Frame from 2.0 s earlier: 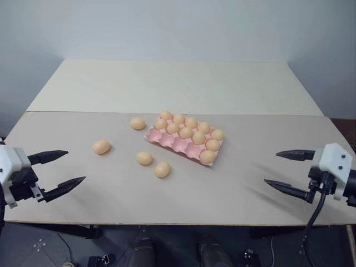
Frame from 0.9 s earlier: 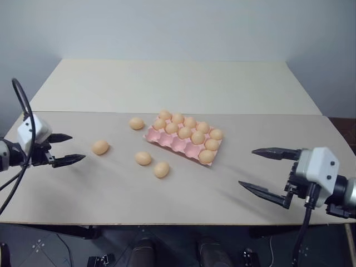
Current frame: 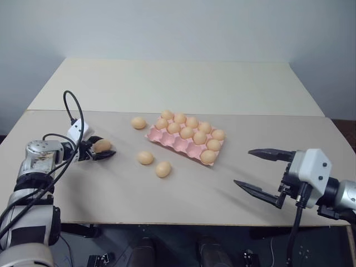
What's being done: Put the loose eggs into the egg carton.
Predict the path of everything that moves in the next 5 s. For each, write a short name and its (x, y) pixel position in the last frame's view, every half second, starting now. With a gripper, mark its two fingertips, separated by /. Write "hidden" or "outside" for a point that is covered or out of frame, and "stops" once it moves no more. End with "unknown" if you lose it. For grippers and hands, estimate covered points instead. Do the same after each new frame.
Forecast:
brown egg: (102, 146) (103, 143) (147, 117) (150, 120) (155, 130) stops
left gripper: (104, 139)/(116, 152) (106, 138)/(116, 146) (150, 111)/(159, 121) (152, 115)/(161, 125) (154, 118)/(164, 132) (140, 118)/(147, 136) (125, 125)/(127, 146) (126, 135)/(124, 159) (145, 141)/(141, 164) (150, 148)/(145, 169) (147, 145)/(146, 160)
right gripper: (248, 152)/(234, 180) (250, 154)/(235, 181) (252, 149)/(235, 177) (253, 153)/(235, 179) (254, 152)/(236, 178) (255, 152)/(237, 178) (256, 153)/(240, 180) (256, 155)/(242, 184) (254, 153)/(240, 182) stops

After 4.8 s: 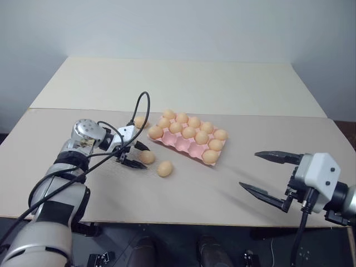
brown egg: (147, 157) (143, 145) (156, 136) (165, 133) (167, 137) stops
left gripper: (150, 150)/(147, 167) (144, 140)/(145, 151) (157, 130)/(160, 141) (165, 123)/(169, 137) (151, 123)/(153, 144) (131, 131)/(129, 155) (140, 140)/(134, 165) (157, 148)/(150, 172) (169, 155)/(163, 179) (169, 155)/(164, 175) (167, 156)/(166, 167)
right gripper: (254, 154)/(239, 182) (255, 155)/(240, 182) (256, 154)/(240, 181) (257, 154)/(240, 180) (257, 153)/(240, 179) (257, 152)/(240, 177) (256, 152)/(240, 178) (257, 153)/(240, 178) (256, 156)/(240, 182) (255, 161)/(240, 187) (256, 160)/(241, 186)

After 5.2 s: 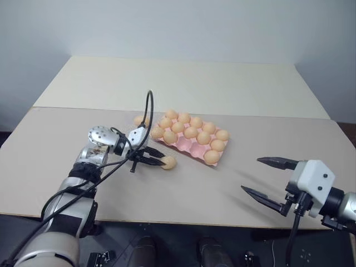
brown egg: (168, 162) (170, 136) (186, 140) (183, 142) stops
brown egg: (142, 122) (144, 121) hidden hidden (140, 122) (140, 122) (140, 122) (140, 122) (140, 122) (142, 120) (154, 119)
left gripper: (166, 156)/(166, 164) (166, 131)/(168, 139) (176, 129)/(177, 144) (152, 117)/(154, 138) (121, 109)/(128, 132) (115, 112)/(125, 133) (130, 111)/(142, 128) (133, 113)/(146, 127) (136, 115)/(146, 126) (137, 116)/(144, 121) (149, 114)/(154, 121)
right gripper: (256, 160)/(241, 186) (256, 156)/(239, 182) (258, 160)/(241, 185) (258, 160)/(241, 185) (256, 154)/(240, 181) (251, 151)/(236, 178) (249, 154)/(234, 181) (251, 155)/(235, 181) (255, 154)/(238, 180) (256, 153)/(239, 180) (258, 156)/(241, 182)

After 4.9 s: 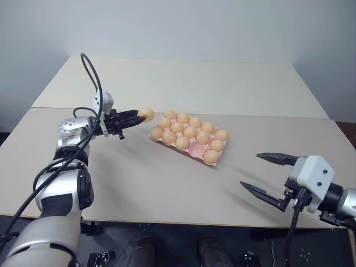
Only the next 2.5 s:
brown egg: (146, 115) (186, 134) (192, 144) (194, 149) stops
left gripper: (140, 111)/(146, 117) (182, 127)/(186, 136) (187, 130)/(189, 144) (169, 126)/(169, 143) (122, 139)/(124, 158) (104, 144)/(110, 165)
right gripper: (256, 155)/(240, 181) (266, 161)/(247, 187) (269, 161)/(249, 187) (270, 162)/(250, 187) (261, 154)/(245, 180) (258, 150)/(245, 177)

